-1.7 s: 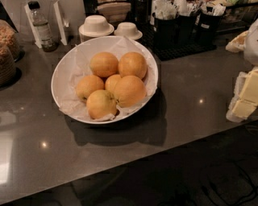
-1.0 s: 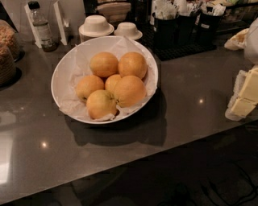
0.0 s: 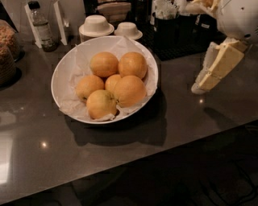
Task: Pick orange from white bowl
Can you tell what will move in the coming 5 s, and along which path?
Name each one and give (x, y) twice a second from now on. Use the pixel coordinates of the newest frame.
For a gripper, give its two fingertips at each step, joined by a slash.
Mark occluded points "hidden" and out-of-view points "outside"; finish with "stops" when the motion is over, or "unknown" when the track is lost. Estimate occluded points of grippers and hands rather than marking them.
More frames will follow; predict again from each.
robot gripper: (187, 8)/(196, 91) (166, 2)/(176, 78) (147, 2)/(164, 71) (128, 4)/(155, 65) (110, 7)/(146, 60) (112, 10)/(145, 64) (114, 13)/(143, 67) (118, 16)/(145, 70) (118, 25)/(145, 73) (118, 37)/(142, 76) (120, 45)/(141, 79)

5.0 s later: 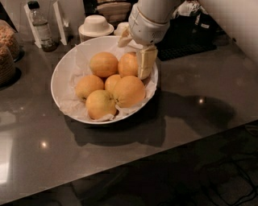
orange: (133, 66) (133, 67) (133, 67) (132, 67) (132, 67) (131, 67) (130, 67) (130, 67) (132, 62) (136, 53) (143, 43)
robot gripper: (120, 45)/(141, 79) (120, 48)/(142, 82) (120, 51)/(142, 83) (120, 54)/(142, 83) (119, 56)/(141, 84) (118, 57)/(142, 84) (120, 57)/(142, 84) (121, 56)/(141, 83) (123, 49)/(140, 80) (126, 36)/(141, 75) (130, 22)/(146, 68)

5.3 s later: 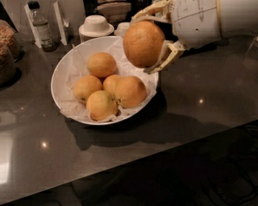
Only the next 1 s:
orange: (144, 45) (141, 62) (139, 76)
robot gripper: (131, 21)/(146, 72) (129, 36)/(140, 90) (127, 48)/(136, 107)

